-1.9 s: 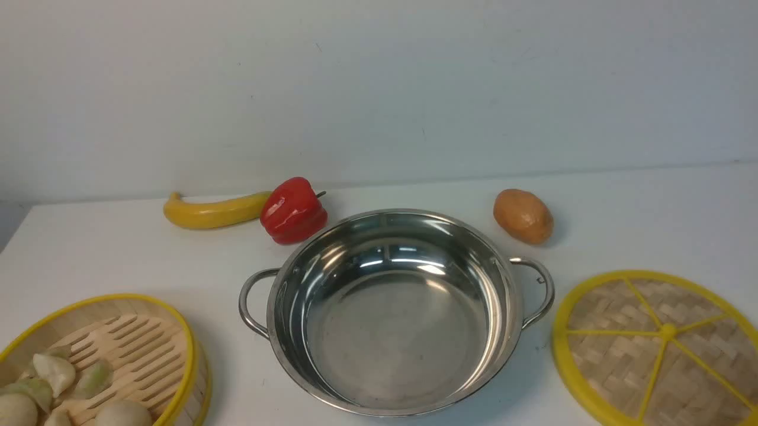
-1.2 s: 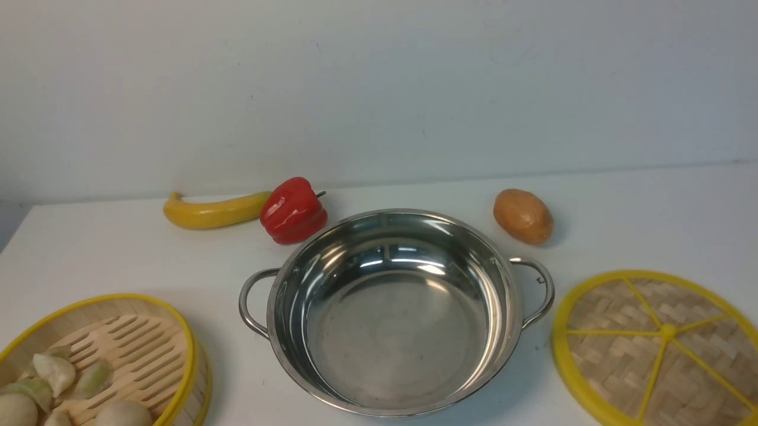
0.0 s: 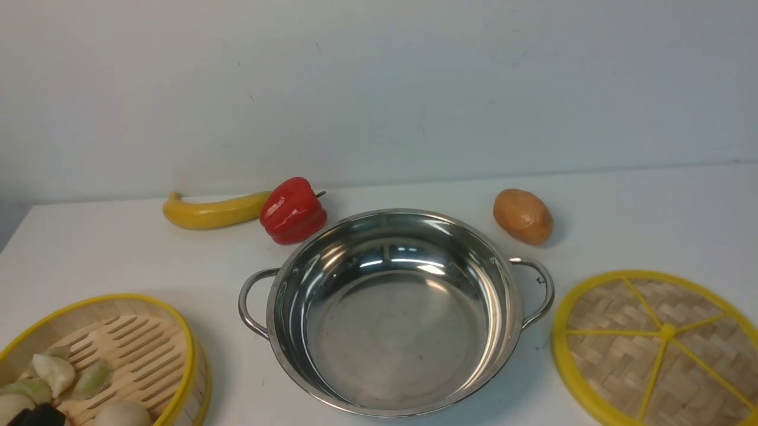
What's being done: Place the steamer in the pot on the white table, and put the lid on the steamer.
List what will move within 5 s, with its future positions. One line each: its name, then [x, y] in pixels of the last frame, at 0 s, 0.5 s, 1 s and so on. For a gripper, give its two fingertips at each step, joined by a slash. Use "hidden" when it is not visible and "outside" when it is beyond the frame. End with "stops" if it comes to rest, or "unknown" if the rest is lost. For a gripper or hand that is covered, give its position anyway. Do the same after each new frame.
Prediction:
robot's left gripper: [33, 422]/[45, 418] [26, 365]/[54, 361] [91, 322]/[126, 322] [144, 348]/[173, 347] [170, 358]/[197, 355] [186, 363]/[212, 359] [207, 370]/[233, 368] [188, 376]/[215, 374] [186, 363]/[208, 361] [190, 362]/[212, 361] [191, 358]/[213, 357]

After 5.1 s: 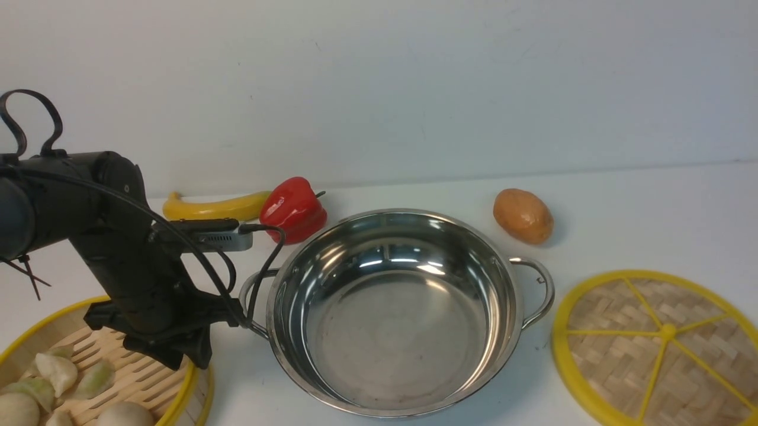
bamboo steamer with dumplings: [98, 383] [99, 382] [103, 370] [103, 368] [101, 366] [97, 340] [115, 318] [151, 281] [208, 218] [281, 216] [345, 241]
robot's left gripper: [191, 358]/[213, 356] [194, 363]/[215, 362] [205, 361]/[209, 361] [203, 366]/[207, 366] [189, 352]/[194, 351] [161, 299]/[170, 298] [180, 291]/[189, 291] [221, 254]/[230, 256] [265, 220]/[274, 223] [332, 218]/[341, 223] [406, 271]/[414, 278]

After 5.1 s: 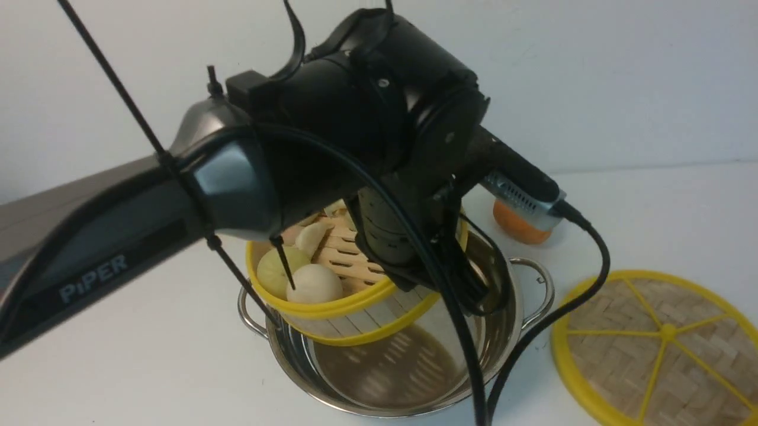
bamboo steamer with dumplings: [358, 246] [373, 271] [385, 298] [396, 309] [397, 312] stops
robot's left gripper: [414, 273]/[423, 279] [433, 297]/[441, 304] [440, 329]/[447, 336] [451, 343]/[458, 351] [440, 334]/[466, 361] [445, 269]/[490, 312] [498, 133]/[540, 155] [318, 55]/[347, 65] [196, 303]/[222, 306] [31, 414]/[63, 410] outside

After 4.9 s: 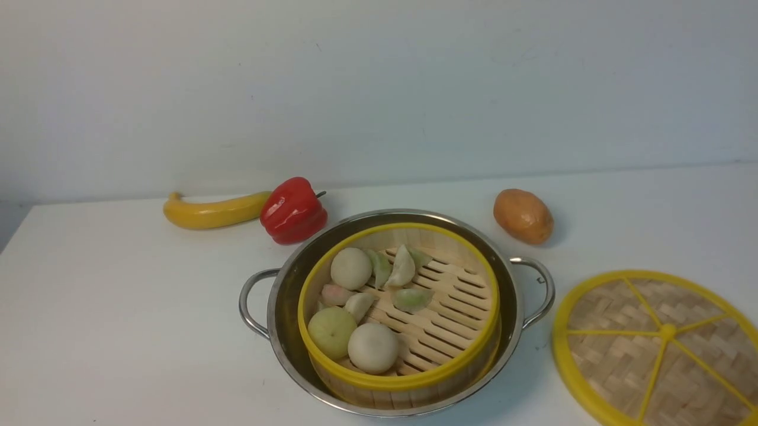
robot's right gripper: outside outside outside outside outside outside outside outside [741, 323]/outside [675, 316]/[699, 309] [660, 338]/[682, 332]

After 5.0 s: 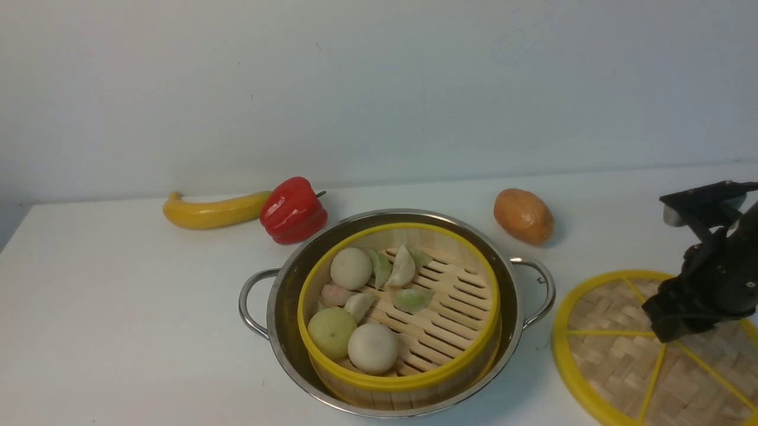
woven lid with yellow rim: [669, 353] [670, 312] [671, 272] [627, 254] [515, 272] [415, 285] [406, 281] [401, 288] [397, 299] stops
robot's right gripper: [660, 338]/[682, 332] [661, 340]/[672, 337] [670, 293]/[682, 290] [647, 192]/[658, 188] [488, 252]/[496, 243] [412, 249]/[421, 240] [404, 249]/[412, 240] [397, 256]/[405, 248] [384, 267]/[392, 259] stops

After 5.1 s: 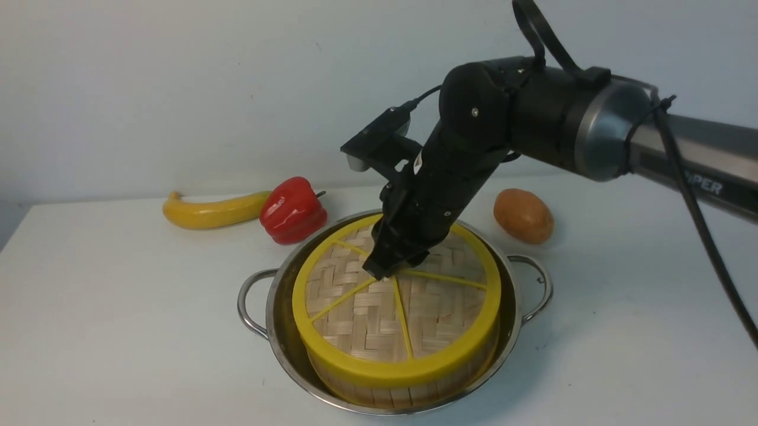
robot's right gripper: [380, 266]/[388, 258] [377, 266]/[385, 257] [377, 267]/[385, 259] [371, 264]/[397, 234] [384, 15]/[408, 2] outside outside outside outside outside outside

